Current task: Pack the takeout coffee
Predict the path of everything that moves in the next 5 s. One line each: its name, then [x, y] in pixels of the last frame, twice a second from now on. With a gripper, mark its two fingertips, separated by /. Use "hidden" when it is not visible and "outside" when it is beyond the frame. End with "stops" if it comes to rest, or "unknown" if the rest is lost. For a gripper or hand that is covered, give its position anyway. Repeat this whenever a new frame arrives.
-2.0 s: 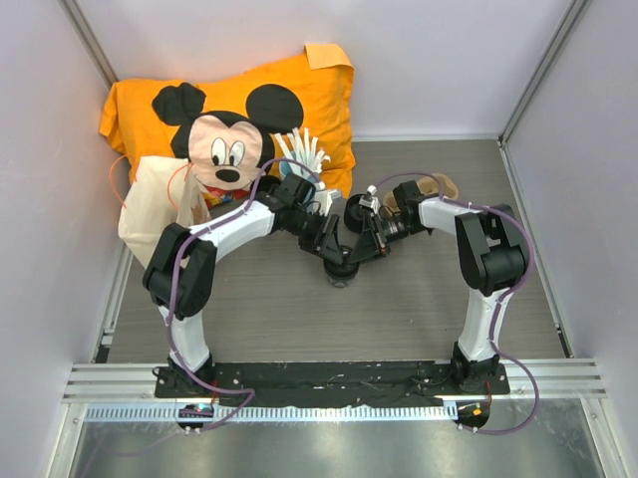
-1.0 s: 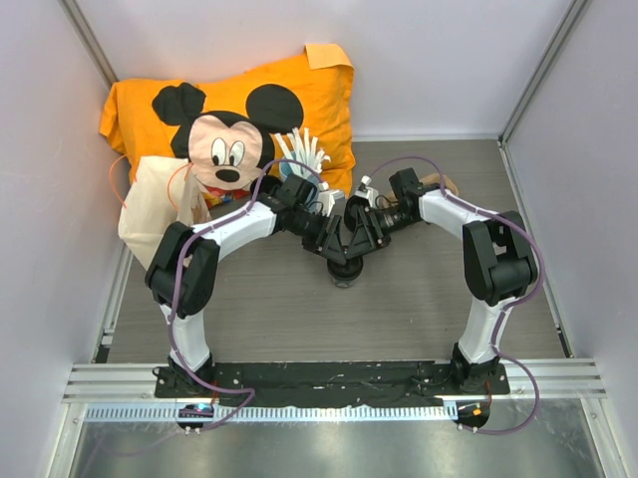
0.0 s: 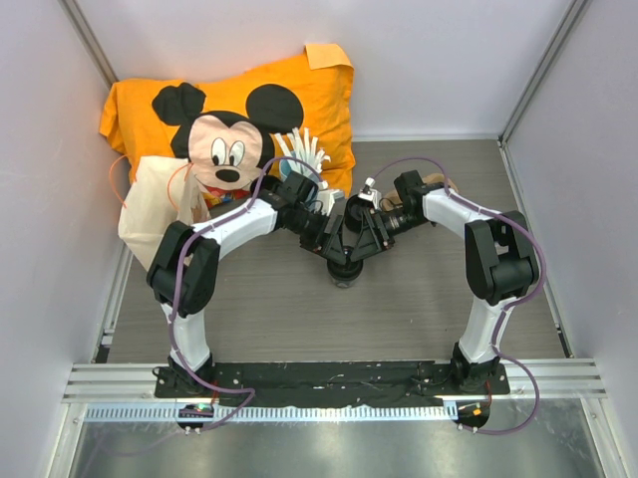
robot's left gripper: [328, 256]/[344, 262] [327, 256]/[343, 262] [327, 254]/[344, 261] [331, 246]/[348, 253] [324, 258]/[342, 263] [322, 261]/[341, 265] [323, 254]/[341, 257] [322, 240]/[338, 241] [327, 230]/[342, 230] [328, 236]/[345, 235] [329, 235]/[345, 234]
robot's right gripper: [351, 259]/[357, 258] [351, 259]/[357, 258] [352, 257]/[357, 257] [354, 259]/[360, 258] [357, 260]/[363, 259] [357, 259]/[363, 258] [357, 261]/[363, 260] [359, 268]/[363, 267] [359, 278]/[359, 279] [358, 284]/[363, 283] [344, 275]/[351, 271]

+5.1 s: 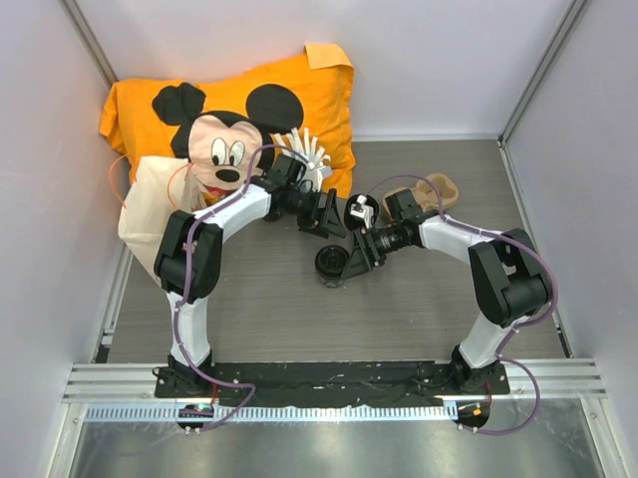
black lidded coffee cup: [333, 266] [333, 266] [330, 269] [326, 277] [320, 283] stops
robot's left gripper: [329, 236]/[345, 235] [324, 245]/[341, 244] [318, 249]/[336, 249] [312, 248]/[330, 248] [312, 245]/[330, 245] [310, 242]/[329, 242] [291, 229]/[310, 232] [282, 258]/[302, 260] [281, 261]/[301, 263] [281, 261]/[301, 264] [284, 263]/[304, 268]
robot's right gripper: [343, 276]/[350, 271] [347, 271]/[355, 267] [349, 262]/[358, 258] [348, 259]/[357, 254] [336, 269]/[343, 263] [337, 268]/[345, 262] [342, 262]/[350, 256] [330, 273]/[339, 267] [325, 274]/[337, 268] [322, 273]/[333, 268] [321, 274]/[329, 270]

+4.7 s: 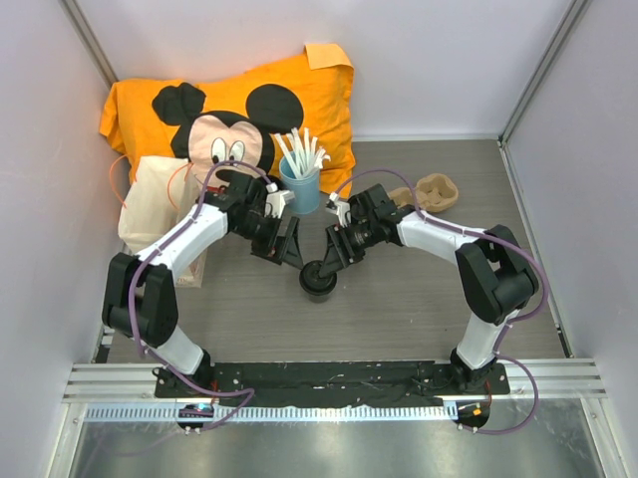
robot's left gripper: [282, 262]/[303, 266] [288, 267]/[309, 272] [289, 278]/[309, 283] [292, 280]/[309, 283] [284, 277]/[300, 279] [287, 277]/[301, 277] [289, 280]/[302, 279] [286, 262]/[298, 261] [288, 264]/[297, 264] [288, 270]/[296, 270] [290, 270]/[299, 269]

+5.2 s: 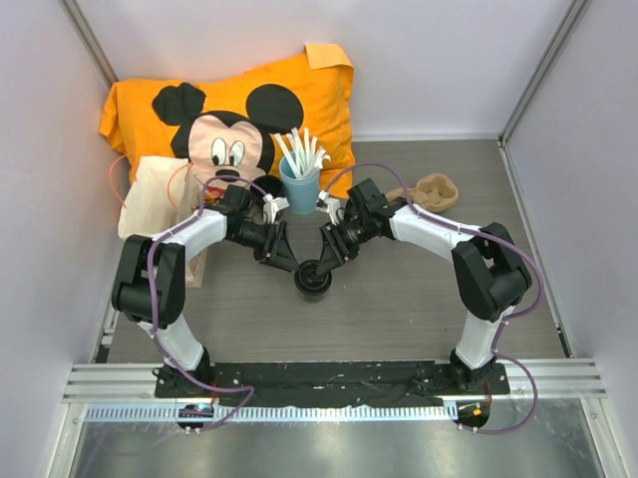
robot's left gripper: [292, 269]/[299, 268] [297, 270]/[300, 269] [300, 273]/[301, 273] [300, 273]/[301, 273] [301, 274]/[302, 274] [301, 276]/[302, 276] [296, 274]/[303, 275] [291, 271]/[304, 274] [290, 269]/[304, 273] [295, 256]/[309, 262] [280, 249]/[295, 252]

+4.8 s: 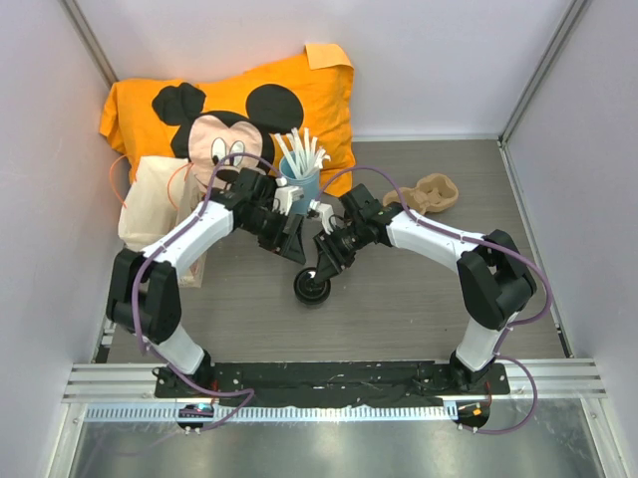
black lidded coffee cup: [312, 287] [312, 286] [312, 280] [317, 269] [320, 261] stops
robot's left gripper: [290, 254]/[304, 260] [273, 252]/[289, 253] [289, 260]/[304, 265] [290, 262]/[305, 269] [291, 269]/[305, 275] [290, 271]/[306, 274] [291, 264]/[306, 264] [292, 264]/[306, 263] [292, 263]/[307, 261] [293, 264]/[307, 262] [290, 255]/[304, 253]
robot's right gripper: [317, 280]/[322, 275] [317, 279]/[322, 274] [318, 272]/[324, 267] [324, 259]/[331, 256] [328, 252]/[335, 249] stops

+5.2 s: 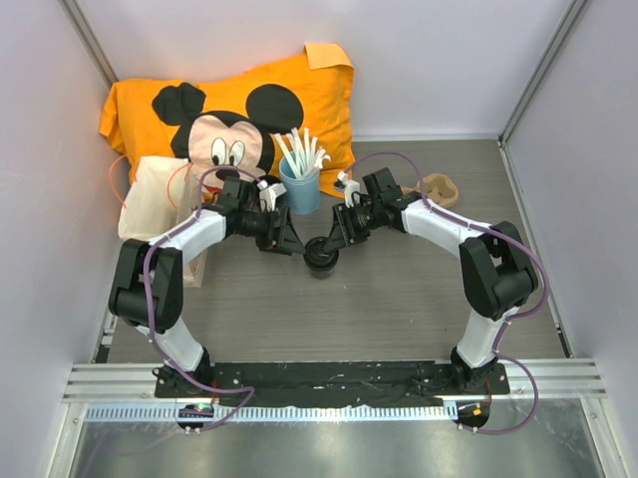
robot's left gripper: [292, 252]/[305, 250] [299, 251]/[314, 249] [306, 253]/[322, 252] [309, 251]/[319, 250] [313, 249]/[322, 250] [316, 249]/[325, 250] [319, 245]/[330, 247] stops
robot's right gripper: [327, 250]/[334, 248] [325, 250]/[333, 248] [326, 250]/[333, 248] [327, 249]/[335, 248] [330, 250]/[339, 248] [335, 238]/[342, 236] [341, 241]/[347, 241] [345, 246]/[349, 247] [351, 246]/[354, 249] stops

